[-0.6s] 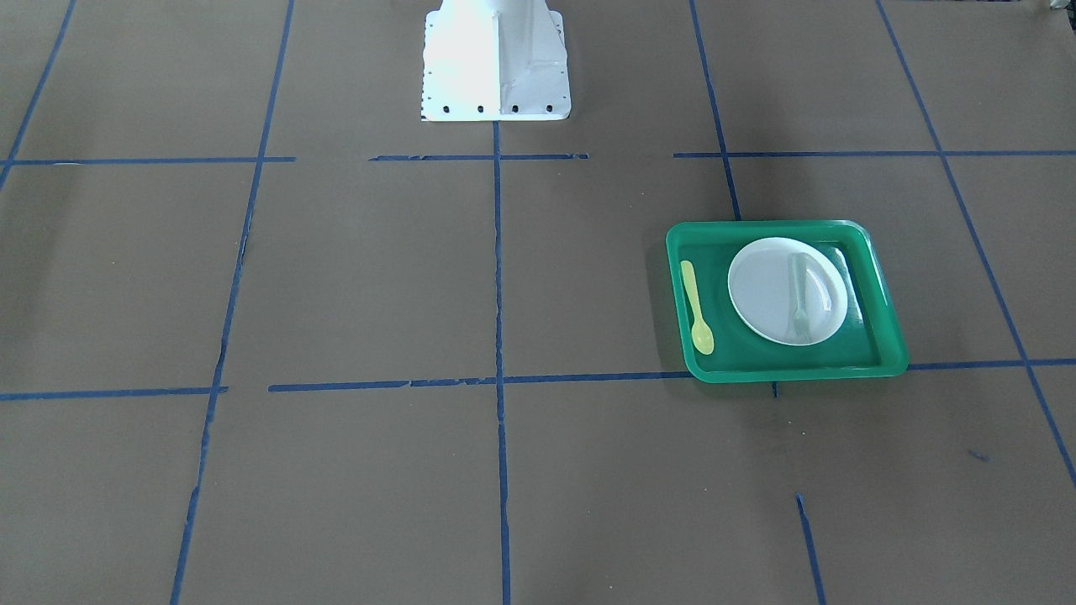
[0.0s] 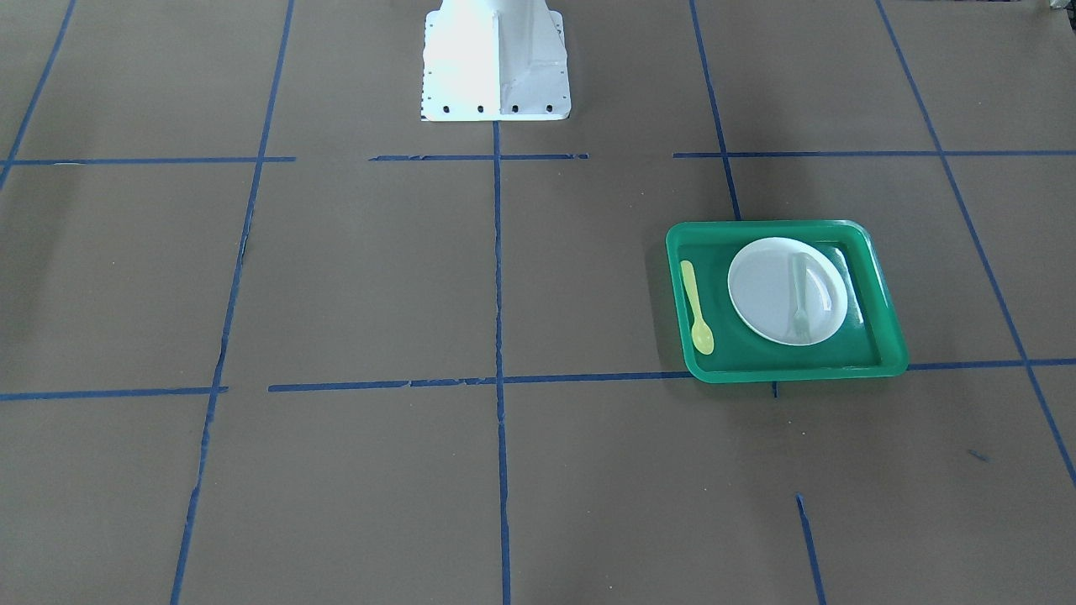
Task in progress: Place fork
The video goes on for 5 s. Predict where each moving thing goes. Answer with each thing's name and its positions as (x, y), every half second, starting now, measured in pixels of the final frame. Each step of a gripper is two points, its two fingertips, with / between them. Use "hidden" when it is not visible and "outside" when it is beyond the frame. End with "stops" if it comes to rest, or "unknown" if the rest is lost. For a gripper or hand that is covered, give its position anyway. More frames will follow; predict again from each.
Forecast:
robot's left gripper: outside outside/(1064, 194) (1005, 259)/(942, 241) (886, 284)/(828, 270) (833, 296)/(780, 284) (820, 297)/(779, 289) (816, 297)/(781, 290) (812, 297)/(784, 292) (811, 297)/(787, 293) (804, 296)/(793, 294) (796, 286)/(786, 285)

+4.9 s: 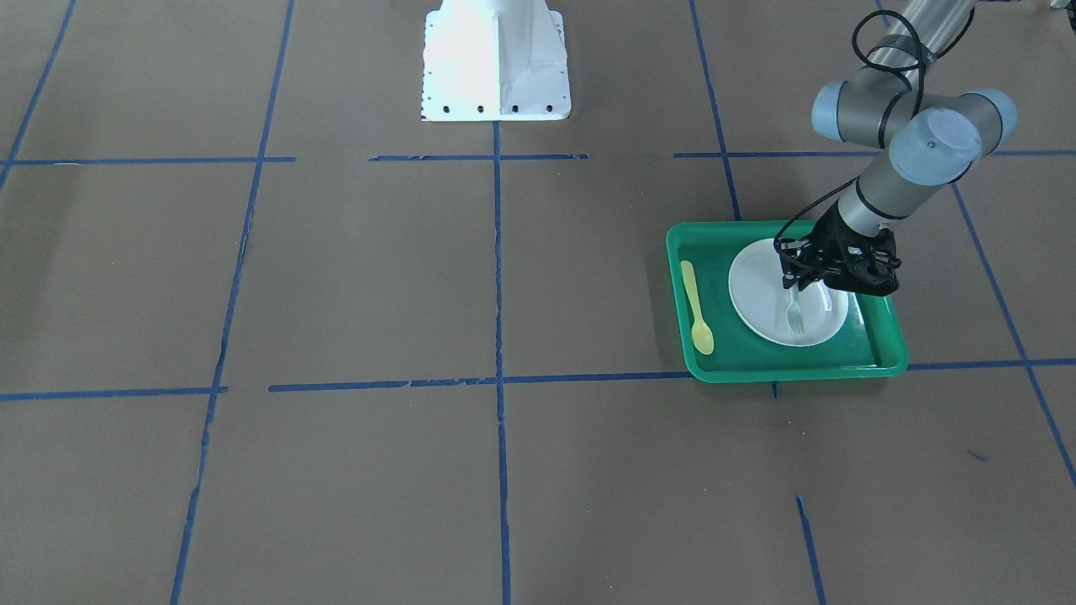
pale green plastic fork: (794, 292) (822, 291) (851, 290) (864, 292) (859, 297) stops
robot's left gripper: (795, 289)/(785, 287) (826, 283)/(816, 283) (855, 284)/(846, 283) (864, 287)/(855, 287) (885, 283)/(843, 284) (929, 274)/(879, 275) (1048, 255)/(990, 252) outside outside stops

